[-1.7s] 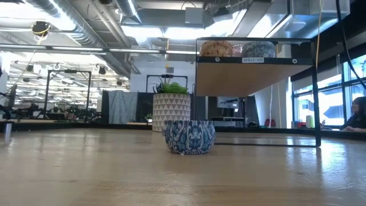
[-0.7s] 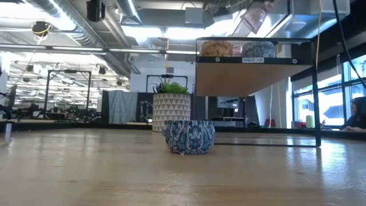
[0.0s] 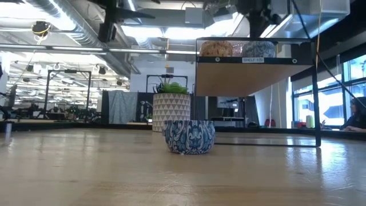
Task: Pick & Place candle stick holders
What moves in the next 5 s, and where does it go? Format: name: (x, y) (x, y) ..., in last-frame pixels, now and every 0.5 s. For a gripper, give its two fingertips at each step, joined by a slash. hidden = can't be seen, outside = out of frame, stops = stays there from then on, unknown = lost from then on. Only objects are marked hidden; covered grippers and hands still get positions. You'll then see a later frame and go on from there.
robot's left gripper: (156, 15)/(160, 1) (159, 24)/(163, 12) (158, 29)/(162, 17) (158, 29)/(162, 17) (158, 29)/(162, 18) (159, 30)/(162, 19) (159, 32)/(163, 20) (159, 32)/(163, 20) (159, 32)/(163, 20) (159, 32)/(163, 20) (158, 23)/(162, 10)
robot's right gripper: (251, 42)/(251, 43) (241, 50)/(241, 50) (241, 51)/(241, 51) (247, 63)/(248, 63) (248, 63)/(248, 63) (247, 62)/(248, 63) (244, 62)/(244, 62) (242, 62)/(243, 62) (239, 62)/(239, 62) (225, 40)/(226, 39) outside

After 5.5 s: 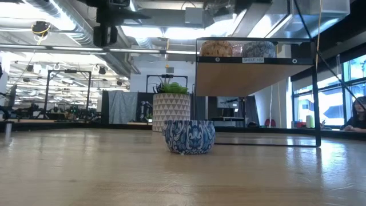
robot's left gripper: (151, 15)/outside (141, 2)/outside (139, 2)/outside (138, 4)/outside (138, 3)/outside (140, 6)/outside outside (106, 82)/(108, 61) (147, 105)/(161, 93) (119, 70)/(142, 30) (104, 45)/(145, 1)
robot's right gripper: (235, 15)/(236, 16) (254, 59)/(255, 59) (255, 66)/(255, 66) (244, 66)/(244, 66) (238, 69)/(238, 69) (243, 62)/(243, 62) outside outside outside outside outside

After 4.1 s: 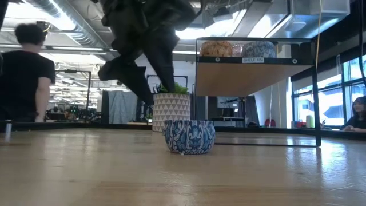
blue and white patterned candle holder: (189, 137) (189, 137) (189, 137) (189, 137) (190, 137) (184, 132) (168, 98) (181, 14) (185, 38) hidden hidden
robot's left gripper: (151, 103)/(169, 91) (78, 6)/outside (113, 69)/(150, 36) (146, 122)/(177, 107) (150, 126)/(177, 113) (150, 144)/(172, 135) (151, 111)/(152, 111) (169, 25)/(169, 25) (178, 40)/(178, 40) (195, 66)/(195, 66) (201, 73)/(201, 73)
robot's right gripper: outside outside outside outside outside outside outside outside outside/(326, 10) (280, 25)/(292, 31) (272, 31)/(284, 36)

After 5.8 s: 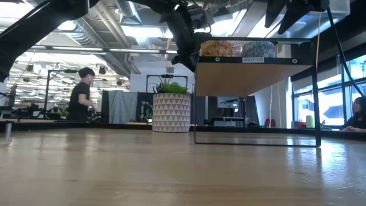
robot's left gripper: (200, 75)/(201, 75) (201, 74)/(204, 73) (201, 77)/(201, 77) (203, 81)/(203, 81) (203, 70)/(203, 70) (211, 13)/(211, 13) (219, 0)/(219, 0) outside outside outside outside
robot's right gripper: (266, 29)/(279, 35) (266, 29)/(278, 35) (266, 29)/(278, 35) (266, 29)/(278, 35) (265, 28)/(276, 34) outside outside outside outside outside outside

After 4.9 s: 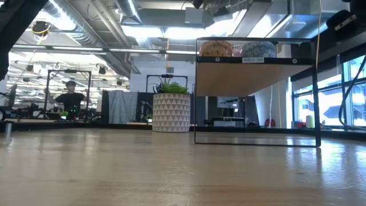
robot's right gripper: outside outside (339, 8)/(339, 9) (299, 45)/(299, 45) (288, 57)/(288, 57) (293, 59)/(293, 59) (291, 49)/(291, 49) (288, 50)/(288, 50) stops

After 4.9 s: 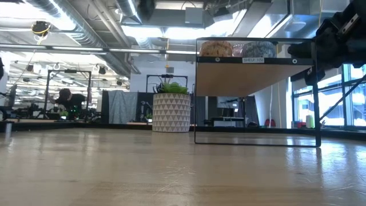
robot's left gripper: outside (124, 47)/(124, 47) (109, 48)/(108, 48) (95, 44)/(94, 44) (96, 50)/(96, 50) stops

